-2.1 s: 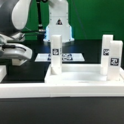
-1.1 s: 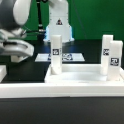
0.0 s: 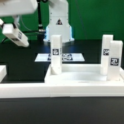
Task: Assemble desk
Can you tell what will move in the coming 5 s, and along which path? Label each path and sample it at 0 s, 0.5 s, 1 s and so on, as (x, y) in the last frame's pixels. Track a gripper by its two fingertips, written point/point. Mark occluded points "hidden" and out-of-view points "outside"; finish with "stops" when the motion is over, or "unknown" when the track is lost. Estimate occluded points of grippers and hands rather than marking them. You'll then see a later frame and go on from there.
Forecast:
white desk leg: (15, 36) (9, 39) (24, 22) (31, 27) (57, 45) (55, 49) (55, 53) (54, 55) (54, 57) stops
gripper: (7, 29)/(16, 28) (1, 27)/(10, 27) (22, 1)/outside (36, 13)/(46, 12) (51, 25)/(63, 25) (49, 32)/(60, 32) (52, 35)/(63, 35) (49, 36)/(60, 37) (51, 39)/(61, 40) (50, 40)/(61, 40) (44, 39)/(67, 41)

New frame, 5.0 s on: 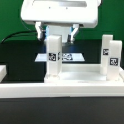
gripper: (44, 39)/(67, 41) (44, 39)/(68, 41) (40, 31)/(63, 31) (40, 29)/(64, 28) (42, 38)/(66, 39) (47, 42)/(60, 43) (50, 41)/(58, 43) (51, 42)/(53, 44) (54, 42)/(51, 44) (55, 42)/(62, 46) (49, 43)/(63, 46)

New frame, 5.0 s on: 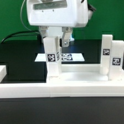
white desk leg: (53, 59) (52, 58) (53, 58) (54, 59) (57, 59) (61, 59) (65, 60) (65, 60) (65, 60) (65, 59) (63, 59)
gripper: (49, 43)/(63, 46) (39, 43)/(57, 44) (45, 43)/(52, 44) (48, 44)/(49, 45) (60, 44)/(56, 45) (61, 41)/(64, 45) (59, 42)/(71, 45) (63, 37)/(78, 39) (63, 44)/(78, 47) (66, 45)/(73, 47) (57, 44)/(63, 46)

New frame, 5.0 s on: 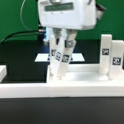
white desk leg: (63, 59) (55, 59) (55, 59) (54, 59) (55, 60) (55, 60) (55, 60) (55, 60) (55, 60) (55, 60) (57, 60)
gripper: (57, 44)/(63, 46) (52, 46)/(51, 47) (54, 46)/(52, 48) (50, 46)/(59, 49) (45, 47)/(66, 49) (51, 48)/(58, 49) (55, 48)/(54, 49) (57, 47)/(53, 50) (53, 47)/(65, 49) (47, 48)/(70, 50) (52, 48)/(64, 50)

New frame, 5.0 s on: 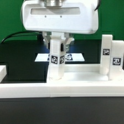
white desk leg: (57, 60) (58, 61) (59, 61) (58, 60) (58, 60) (58, 60) (57, 61) (55, 61) (54, 62) stops
gripper: (52, 48)/(64, 50) (56, 48)/(60, 50) (61, 49)/(58, 51) (60, 49)/(72, 52) (52, 49)/(73, 51) (53, 49)/(67, 51) (56, 50)/(62, 51) (58, 50)/(56, 51) (53, 51)/(61, 52) (47, 51)/(62, 52) (48, 51)/(60, 52)

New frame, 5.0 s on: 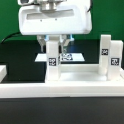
gripper: (48, 51)/(60, 52) (51, 51)/(59, 52) (61, 51)/(58, 52) (61, 51)/(60, 53) (49, 51)/(60, 51) (46, 51)/(64, 51) (51, 51)/(58, 51) (57, 50)/(58, 51) (59, 51)/(55, 52) (61, 50)/(53, 53) (68, 28)/(58, 27)

